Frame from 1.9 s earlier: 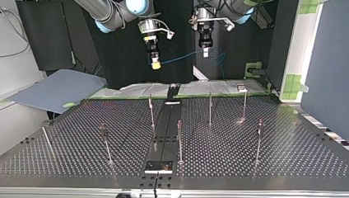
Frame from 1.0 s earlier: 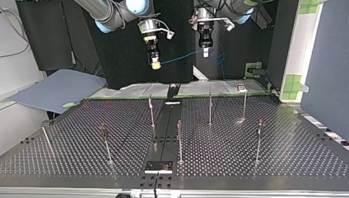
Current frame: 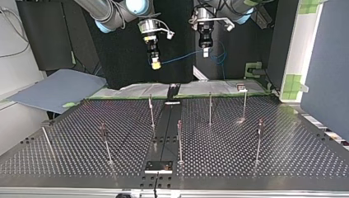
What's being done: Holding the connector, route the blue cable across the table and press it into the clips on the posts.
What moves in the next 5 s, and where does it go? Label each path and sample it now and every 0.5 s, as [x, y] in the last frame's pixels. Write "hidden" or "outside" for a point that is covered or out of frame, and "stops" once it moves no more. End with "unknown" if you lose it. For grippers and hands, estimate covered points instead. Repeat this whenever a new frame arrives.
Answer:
blue cable: [207, 54] [207, 54] [207, 54] [207, 54] [207, 54] [207, 54] [209, 53] [210, 52] [210, 54] [211, 61] [216, 72]
robot's left gripper: [206, 56] [206, 56] [206, 56] [206, 56] [206, 56] [206, 56] [210, 51] [211, 49] [210, 56] [221, 65] [232, 75]
robot's right gripper: [157, 65] [157, 65] [157, 65] [157, 65] [157, 65] [157, 65] [159, 66] [161, 61] [163, 64] [170, 77] [176, 88]

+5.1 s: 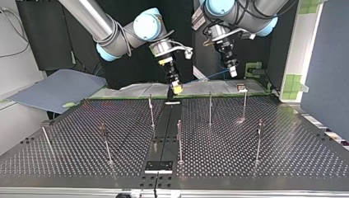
blue cable: [218, 74] [225, 79] [229, 86] [234, 95] [239, 105] [243, 111] [246, 113] [247, 114] stops
robot's left gripper: [235, 76] [249, 83] [252, 88] [261, 101] [269, 112] [273, 119] [278, 126] [290, 133] [282, 142] [281, 143] [282, 131]
robot's right gripper: [178, 88] [188, 92] [196, 98] [199, 107] [204, 118] [209, 127] [215, 136] [214, 140] [210, 140] [208, 144] [205, 136]

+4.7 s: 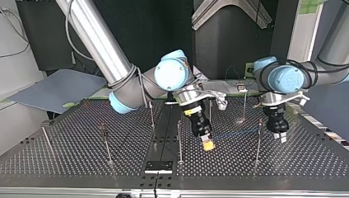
robot's left gripper: [282, 140] [277, 125] [272, 114] [266, 104] [257, 108] [243, 118] [226, 125] [242, 139] [242, 141] [242, 141] [239, 130]
robot's right gripper: [208, 142] [202, 133] [197, 127] [190, 127] [187, 129] [184, 130] [183, 131] [182, 131] [182, 131] [182, 131] [181, 122]

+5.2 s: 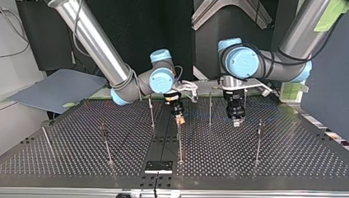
blue cable: [244, 111] [244, 108] [244, 105] [243, 103] [243, 105] [244, 106] [244, 107] [245, 106] [244, 107] [242, 108] [239, 109]
robot's left gripper: [237, 126] [231, 110] [228, 98] [226, 86] [222, 91] [224, 101] [225, 109] [230, 114] [228, 108] [222, 97] [214, 92]
robot's right gripper: [181, 117] [182, 108] [184, 101] [185, 100] [184, 101] [181, 103] [176, 106] [172, 109] [172, 109] [171, 109] [166, 113]

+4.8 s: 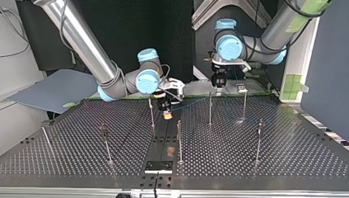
blue cable: [240, 109] [238, 110] [236, 110] [236, 110] [236, 110] [235, 110] [235, 110] [234, 111] [232, 112] stops
robot's left gripper: [218, 92] [204, 96] [188, 99] [193, 102] [194, 108] [194, 107] [195, 106] [196, 110] [195, 113] [198, 119] [200, 125]
robot's right gripper: [168, 112] [164, 113] [161, 112] [161, 111] [161, 111] [161, 111] [161, 111] [157, 119] [152, 122] [145, 126] [144, 127]

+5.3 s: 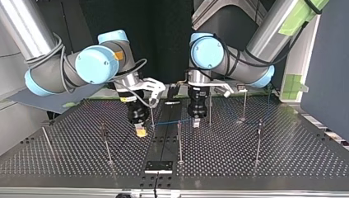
blue cable: [230, 114] [229, 116] [228, 117] [227, 117] [227, 116] [225, 112] [224, 108] stops
robot's left gripper: [197, 126] [200, 136] [201, 146] [204, 150] [202, 142] [201, 126] [186, 121] [166, 118] [159, 120] [160, 129] [160, 138]
robot's right gripper: [144, 128] [144, 130] [135, 138] [131, 139] [131, 136] [128, 129] [120, 127] [117, 127] [116, 127] stops

